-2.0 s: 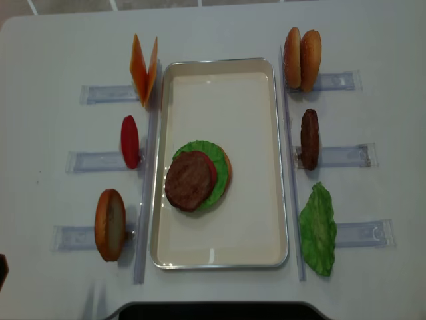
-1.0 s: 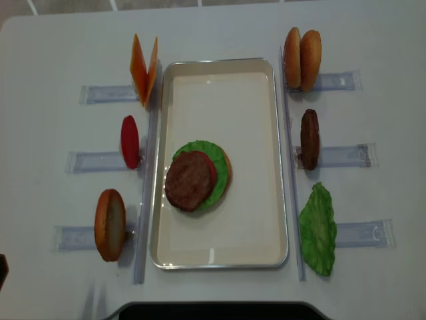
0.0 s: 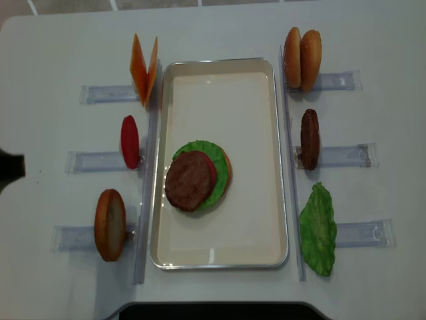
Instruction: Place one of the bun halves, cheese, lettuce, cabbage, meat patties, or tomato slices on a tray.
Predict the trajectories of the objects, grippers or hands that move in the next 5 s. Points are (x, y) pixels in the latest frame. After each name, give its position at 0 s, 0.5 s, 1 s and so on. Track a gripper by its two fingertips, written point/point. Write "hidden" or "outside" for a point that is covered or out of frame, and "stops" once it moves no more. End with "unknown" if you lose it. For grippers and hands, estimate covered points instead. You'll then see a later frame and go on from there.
black robot gripper: (0, 189)/(5, 187) (40, 112)/(57, 108) (61, 59)/(75, 57) (83, 42)/(97, 39) (119, 48)/(134, 45) (138, 55)/(152, 53) (142, 54)/(159, 49) (155, 65)/(172, 61) (145, 86)/(163, 84) (146, 75)/(155, 75) (153, 62)/(159, 61)

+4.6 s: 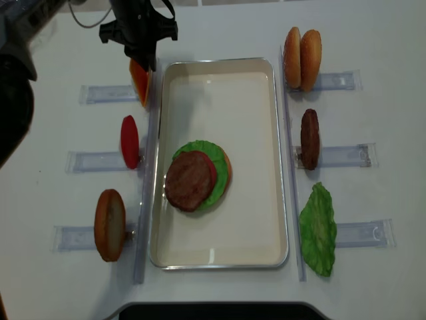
orange cheese slice: (148, 71) (156, 61) (170, 57) (200, 72) (200, 114) (200, 147) (197, 147) (197, 148) (201, 157) (201, 164) (199, 168)
black robot gripper: (148, 71)/(154, 71) (154, 60)/(160, 58) (166, 55)/(171, 52) (194, 72)/(198, 68) (194, 116)/(198, 111) (194, 152)/(197, 146) (192, 154)/(195, 147) (192, 155)/(195, 148) (194, 164)/(197, 158) (192, 171)/(195, 165) (188, 175)/(192, 169)

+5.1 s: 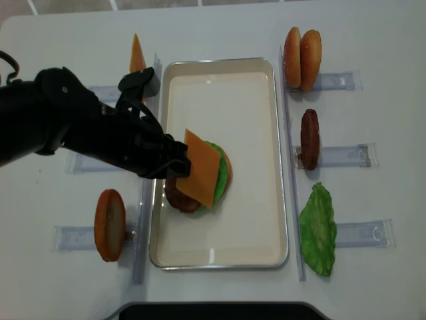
orange cheese slice: (199, 169) (193, 173) (193, 171) (193, 174) stops
black robot gripper: (188, 176)/(191, 170) (181, 179)/(183, 173) (180, 177)/(183, 171) (179, 174)/(176, 172) (179, 145)/(170, 147) (141, 95)/(140, 93) (44, 76)/(71, 72) (5, 123)/(35, 117) (0, 229)/(24, 225) (0, 288)/(16, 283) (0, 299)/(9, 292)

